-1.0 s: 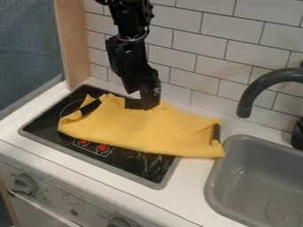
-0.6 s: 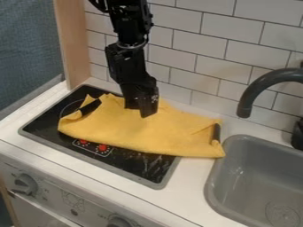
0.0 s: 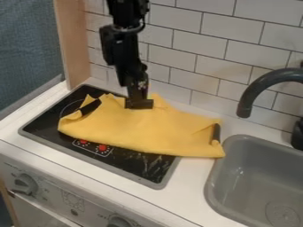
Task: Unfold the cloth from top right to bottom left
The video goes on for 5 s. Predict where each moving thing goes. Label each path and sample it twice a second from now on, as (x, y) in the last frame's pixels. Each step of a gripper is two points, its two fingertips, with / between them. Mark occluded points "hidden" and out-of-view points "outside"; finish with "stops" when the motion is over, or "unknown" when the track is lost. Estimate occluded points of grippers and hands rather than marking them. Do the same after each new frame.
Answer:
yellow cloth: (145, 128) (145, 128) (145, 128) (145, 128) (145, 128) (146, 127) (142, 133) (137, 140) (134, 146) stops
black robot gripper: (139, 101)/(125, 85) (133, 102)/(123, 86) (127, 112)/(116, 96) (124, 116)/(117, 102) (124, 115)/(120, 108) (125, 108)/(123, 104) (113, 130)/(112, 125) (96, 159)/(99, 154) (88, 178)/(91, 172) (81, 190)/(92, 170) (87, 178)/(98, 160)

